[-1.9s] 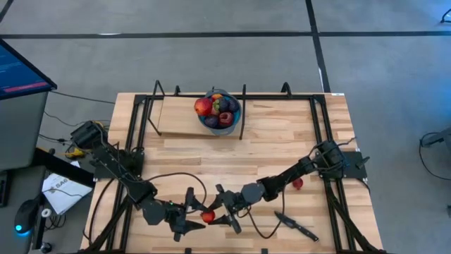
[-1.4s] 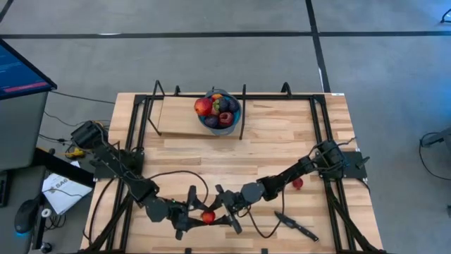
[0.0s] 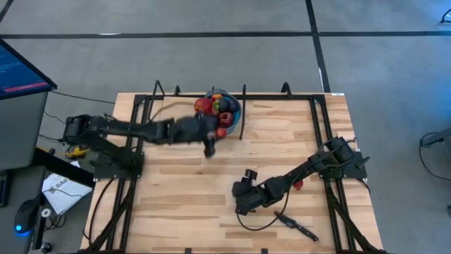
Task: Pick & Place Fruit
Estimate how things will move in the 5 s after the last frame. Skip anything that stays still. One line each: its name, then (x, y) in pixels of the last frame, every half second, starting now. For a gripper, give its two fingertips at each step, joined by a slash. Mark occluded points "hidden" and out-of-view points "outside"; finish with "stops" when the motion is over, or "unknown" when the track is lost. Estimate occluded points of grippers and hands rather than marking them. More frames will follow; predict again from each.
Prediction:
small bright red fruit: (220, 132) (219, 121) (220, 122) stops
robot's left gripper: (222, 130)/(224, 138) (220, 118)/(223, 125) (220, 118)/(223, 127) (220, 117)/(223, 128) (218, 113)/(223, 125) (214, 124)/(217, 137) (213, 141)/(214, 153) (213, 141)/(214, 154) (213, 141)/(214, 154) (213, 142)/(214, 155) (213, 150)/(212, 163)
robot's right gripper: (233, 194)/(235, 185) (226, 181)/(228, 175) (224, 176)/(227, 170) (224, 177)/(226, 171) (224, 176)/(226, 171) (250, 169)/(252, 164) (290, 184)/(297, 176) (300, 195)/(314, 190) (291, 188)/(303, 183) (287, 183)/(296, 179) (252, 190)/(257, 185)

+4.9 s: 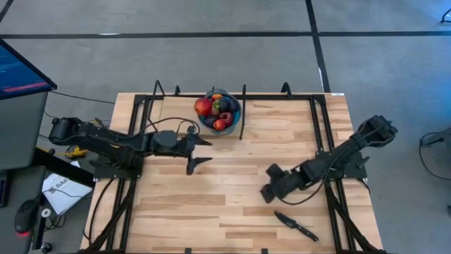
dark red pomegranate: hidden hidden (213, 193) (208, 190) (208, 191) (208, 192) (209, 189) (216, 172) (219, 159) stops
robot's left gripper: (213, 145)/(213, 159) (212, 170)/(207, 183) (213, 183)/(203, 198) (217, 186)/(208, 201) (214, 191)/(209, 199) (214, 191)/(208, 200) (215, 190)/(209, 199) (222, 167)/(220, 176) (224, 156)/(223, 164) stops
robot's right gripper: (261, 192)/(267, 187) (227, 192)/(225, 186) (210, 197)/(205, 192) (206, 196)/(202, 191) (206, 195)/(202, 190) (210, 197)/(206, 190) (224, 204)/(224, 194) (231, 185)/(237, 171) (225, 167)/(234, 155) (217, 164)/(224, 152) (216, 162)/(221, 153)

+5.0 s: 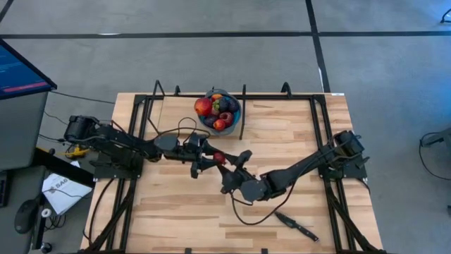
dark red pomegranate: (219, 158) (220, 162) (234, 152) (232, 123) hidden hidden hidden hidden (235, 119) stops
robot's left gripper: (224, 154)/(223, 163) (223, 151)/(219, 163) (214, 149)/(213, 164) (206, 158)/(206, 172) stops
robot's right gripper: (216, 162)/(221, 153) (216, 171)/(219, 162) (232, 157)/(235, 148) (229, 128)/(232, 120) (236, 123)/(239, 116) (234, 124)/(238, 114) (229, 122)/(234, 111) (229, 116)/(234, 103) (250, 166)/(253, 151) (282, 222)/(287, 208) (304, 247)/(311, 235)

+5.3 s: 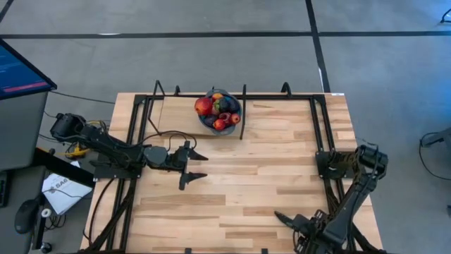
black knife: (296, 226) (280, 221) (263, 216) (221, 193) (205, 173) (203, 158) (203, 149) (202, 149) (201, 149) (200, 149) (197, 151)
robot's left gripper: (209, 160)/(208, 175) (208, 165)/(206, 180) (205, 169)/(204, 185) (182, 175)/(183, 192) (183, 166)/(186, 180) (194, 150)/(198, 163) (199, 141)/(203, 154) (205, 142)/(207, 152) (204, 143)/(206, 149) (205, 147)/(206, 150) (204, 150)/(205, 154)
robot's right gripper: (305, 239)/(310, 230) (306, 235)/(309, 230) (283, 231)/(285, 226) (223, 201)/(224, 196) (201, 177)/(202, 172) (200, 159)/(201, 154) (201, 151)/(203, 146) (199, 149)/(201, 144) (200, 151)/(201, 146) (200, 153)/(202, 148) (201, 160)/(205, 148)

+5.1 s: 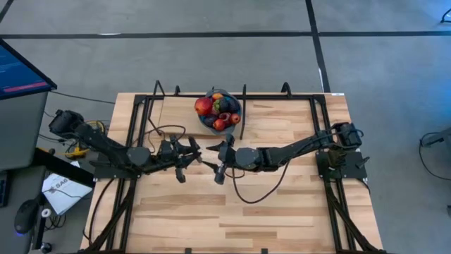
dark red pomegranate: (235, 119) (235, 119) (232, 119) (225, 126) stops
black knife: (197, 152) (184, 135) (176, 121) (176, 115) stops
robot's left gripper: (201, 149)/(202, 153) (183, 135)/(185, 137) (176, 122)/(179, 123) (177, 117)/(180, 118) (175, 113)/(178, 113) (177, 114)/(181, 115) (177, 113)/(180, 114) (176, 112)/(179, 113) (175, 112)/(179, 112) (171, 109)/(177, 110) (178, 109)/(183, 112)
robot's right gripper: (202, 162)/(206, 150) (206, 180)/(209, 167) (205, 179)/(208, 166) (205, 180)/(208, 167) (205, 181)/(208, 168) (205, 182)/(208, 169) (205, 182)/(208, 169) (205, 183)/(208, 170) (205, 183)/(208, 170) (205, 184)/(208, 171) (213, 183)/(215, 170)

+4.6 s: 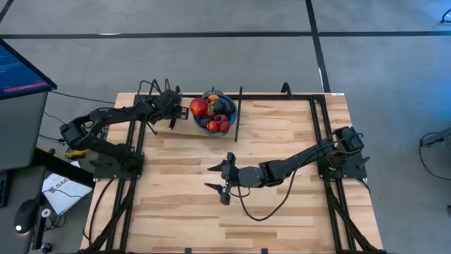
robot's left gripper: (172, 109)/(179, 110) (178, 111)/(183, 114) (169, 140)/(168, 143) (180, 149)/(180, 149) (174, 147)/(174, 147) (176, 143)/(176, 143) (179, 145)/(179, 145) (182, 147)/(182, 147) stops
robot's right gripper: (205, 184)/(208, 171) (217, 184)/(220, 170) (226, 187)/(228, 173) (232, 172)/(234, 164) (243, 167)/(245, 162) (257, 163)/(258, 158) (271, 159)/(271, 154) (283, 137)/(283, 132) (283, 141)/(283, 135) (283, 148)/(283, 143) (283, 154)/(282, 149)

